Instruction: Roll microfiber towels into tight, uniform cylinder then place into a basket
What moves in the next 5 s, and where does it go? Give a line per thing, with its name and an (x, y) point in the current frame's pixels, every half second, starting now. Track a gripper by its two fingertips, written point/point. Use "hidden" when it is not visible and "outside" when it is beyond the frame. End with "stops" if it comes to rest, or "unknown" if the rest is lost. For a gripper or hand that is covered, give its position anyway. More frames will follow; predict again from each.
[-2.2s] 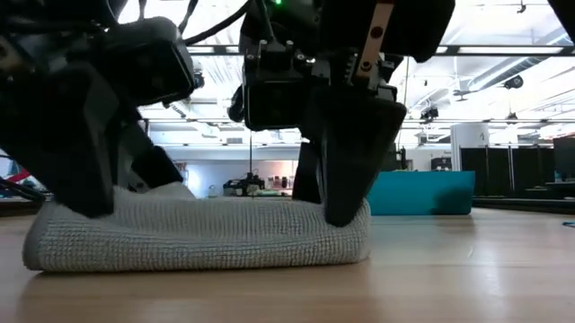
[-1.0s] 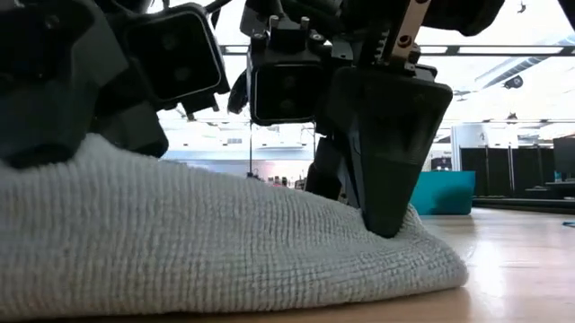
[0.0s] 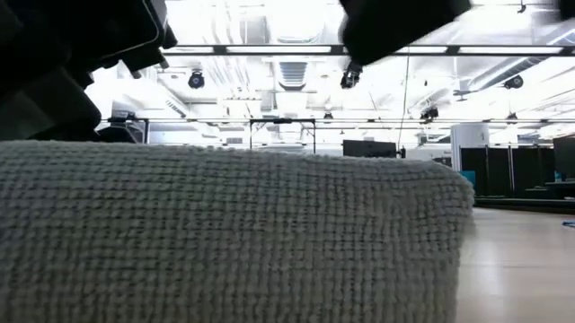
gray microfiber towel: (216, 244) (198, 243) (211, 224) (190, 153) (219, 159) (223, 163) (211, 175) (183, 206) (183, 224) (197, 239) (201, 233)
robot's left gripper: outside outside outside outside (186, 94)/(186, 94) (207, 69)/(207, 69) (148, 128)/(148, 128) (52, 179)/(52, 179) (54, 227)/(54, 227) (80, 249)/(80, 249) (96, 253)/(96, 253)
robot's right gripper: (517, 30)/(353, 69) (435, 110)/(328, 121) (457, 301)/(344, 248) (374, 99)/(373, 99) (274, 101)/(274, 101) (274, 65)/(274, 65) (284, 150)/(284, 150) (324, 178)/(324, 178) (353, 224)/(353, 224) (360, 248)/(360, 248) (323, 214)/(330, 237)

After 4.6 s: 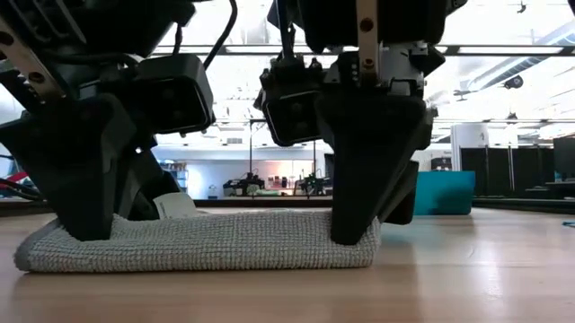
gray microfiber towel: (199, 241) (202, 231) (201, 229) (198, 231) (192, 231) (196, 219) (196, 223) (201, 224) (215, 221) (238, 227) (258, 232)
robot's left gripper: (86, 251)/(86, 251) (95, 253)/(95, 253) (97, 254)/(97, 254) (91, 255)/(91, 255) (100, 223)/(100, 223) (161, 167)/(161, 167) (122, 193)/(122, 193) (139, 221)/(122, 210) (169, 157)/(151, 137) (171, 208)/(170, 206) (183, 229)/(183, 228)
robot's right gripper: (354, 247)/(355, 249) (315, 201)/(323, 223) (397, 101)/(377, 128) (284, 188)/(284, 188) (318, 231)/(318, 231) (327, 250)/(327, 250) (331, 253)/(331, 253) (331, 253)/(331, 253) (354, 260)/(354, 260) (380, 258)/(380, 258) (413, 260)/(413, 260)

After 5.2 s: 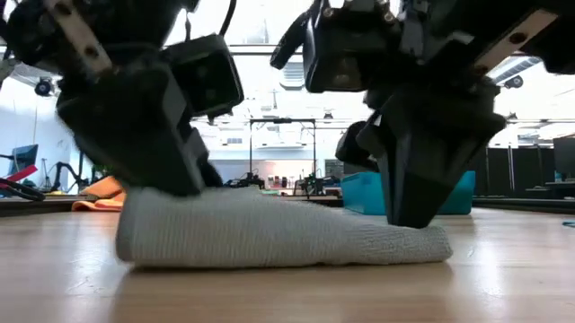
gray microfiber towel: (263, 231) (242, 222) (244, 213) (250, 210) (248, 214) (258, 231) (276, 237) (293, 239) (301, 236) (294, 233) (285, 222)
robot's left gripper: (190, 200)/(190, 200) (175, 129)/(142, 89) (191, 121)/(166, 91) (211, 136)/(194, 114) (201, 161)/(181, 139) (214, 219)/(202, 212) (194, 262)/(193, 262) (212, 257)/(212, 256) (220, 255)/(220, 255) (244, 210)/(244, 207) (170, 37)/outside
robot's right gripper: (411, 244)/(409, 245) (396, 217)/(379, 221) (405, 228)/(387, 231) (406, 229)/(389, 233) (405, 229)/(390, 232) (408, 230)/(393, 233) (395, 157)/(371, 168) (315, 151)/(297, 167) (284, 197)/(283, 198) (306, 253)/(306, 253) (308, 258)/(308, 258)

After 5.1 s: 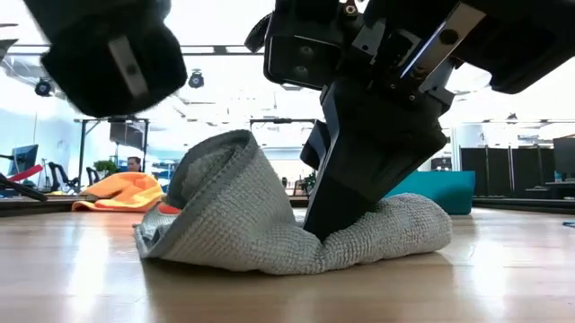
gray microfiber towel: (283, 219) (288, 229) (292, 239) (283, 236) (279, 238) (277, 239) (358, 236) (397, 239) (400, 245) (402, 246) (397, 251)
robot's left gripper: outside (277, 144)/(282, 115) (193, 235)/(192, 219) (176, 250)/(173, 239) (161, 259)/(156, 247) (160, 259)/(156, 246) (137, 183)/(110, 144) (31, 23)/outside (187, 22)/outside (260, 42)/(228, 28) (347, 85)/(351, 78)
robot's right gripper: (308, 258)/(307, 258) (306, 257)/(306, 257) (305, 256)/(305, 256) (344, 163)/(338, 167) (336, 208)/(297, 177) (326, 261)/(297, 227) (370, 279)/(368, 278) (502, 219)/(499, 221) (479, 302)/(477, 303) (469, 292)/(467, 293) (438, 282)/(437, 283)

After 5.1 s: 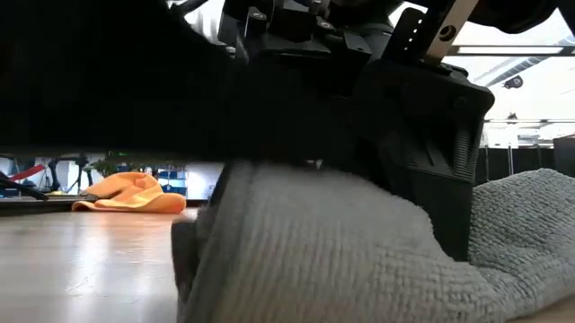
gray microfiber towel: (395, 253) (404, 257) (409, 255) (409, 255) (409, 256) (409, 257) (400, 264) (395, 266) (377, 281) (376, 279) (373, 273)
robot's left gripper: (330, 147)/(331, 147) (260, 286)/(260, 286) (244, 311)/(244, 311) (241, 313)/(241, 313) (242, 313)/(242, 313) (237, 321)/(237, 321) (224, 304)/(224, 304) (235, 281)/(235, 282) (240, 270)/(240, 271) (223, 211)/(191, 198) (244, 138)/(226, 99)
robot's right gripper: (437, 282)/(435, 283) (445, 196)/(416, 227) (494, 68)/(439, 100) (384, 72)/(384, 72) (430, 38)/(430, 38) (469, 120)/(469, 120) (573, 265)/(573, 265) (536, 125)/(535, 125) outside outside outside/(430, 71)

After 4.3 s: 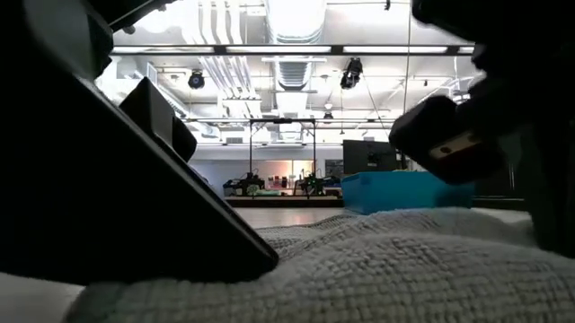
gray microfiber towel: (377, 281) (374, 275) (371, 269) (368, 264) (346, 245) (364, 224) (398, 197) (416, 206) (418, 201) (400, 195) (395, 205)
robot's left gripper: (246, 259)/(235, 263) (226, 178)/(199, 157) (228, 149)/(198, 109) (160, 241)/(95, 241) (49, 258)/outside outside outside (27, 151)/outside (251, 177)/(227, 190) (283, 265)/(244, 301) (270, 280)/(221, 321)
robot's right gripper: outside outside outside/(409, 227) outside/(375, 236) (417, 321)/(393, 302) (513, 169)/(507, 172) (517, 155)/(513, 158) (447, 187)/(446, 188) (433, 172)/(432, 173) (400, 157)/(399, 158) (421, 202)/(420, 202)

